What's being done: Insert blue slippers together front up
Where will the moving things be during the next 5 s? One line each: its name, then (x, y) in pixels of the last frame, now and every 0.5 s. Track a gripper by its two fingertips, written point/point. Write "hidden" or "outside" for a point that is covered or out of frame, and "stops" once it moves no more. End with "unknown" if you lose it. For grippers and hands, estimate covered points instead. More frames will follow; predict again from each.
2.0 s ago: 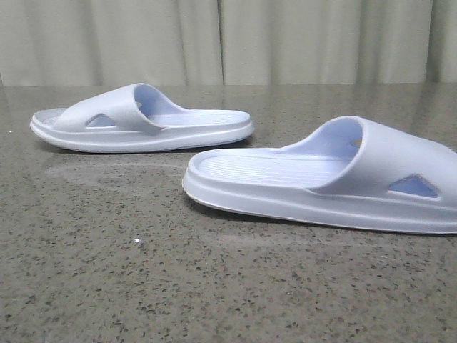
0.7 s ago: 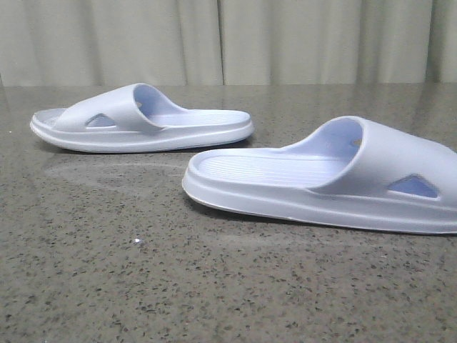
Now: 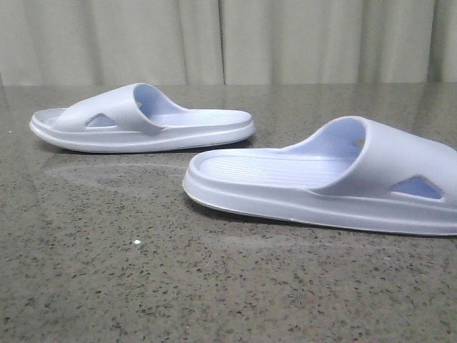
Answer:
light blue slipper: (141, 124) (141, 124) (141, 124) (141, 124) (141, 124) (141, 124) (141, 124) (141, 124) (141, 122) (147, 121) (136, 104)
light blue slipper: (341, 182) (341, 182) (341, 182) (341, 182) (338, 181) (327, 179) (326, 178) (326, 178) (326, 178) (326, 178) (315, 117)
left gripper: outside outside outside outside outside outside (24, 54)/(0, 94) (36, 77)/(9, 116) (74, 99)/(43, 131) (66, 110)/(51, 121) (51, 87)/(37, 99)

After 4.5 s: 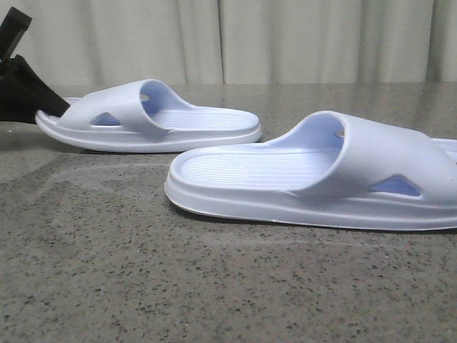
light blue slipper: (147, 121) (136, 104) (126, 86) (123, 75) (126, 76) (120, 86) (123, 88) (130, 90) (135, 100) (150, 118) (156, 126)
light blue slipper: (326, 178) (315, 117) (305, 57) (292, 39) (259, 59) (210, 70) (195, 72) (205, 77) (212, 91) (220, 94) (223, 95)
left gripper: (66, 110)/(51, 121) (51, 87)/(37, 99) (35, 63)/(22, 76) (32, 46)/(17, 60) (39, 40)/(22, 55) (38, 43)/(22, 57) (43, 47)/(27, 61) (49, 48)/(33, 62) (52, 50)/(34, 67) (56, 62)/(31, 93) outside
right gripper: outside outside outside (395, 28)/(412, 39) (357, 55)/(374, 66) (299, 65)/(314, 75) (277, 64)/(293, 78) (321, 41)/(329, 44) (376, 15)/(371, 1) (377, 20)/(371, 4) outside

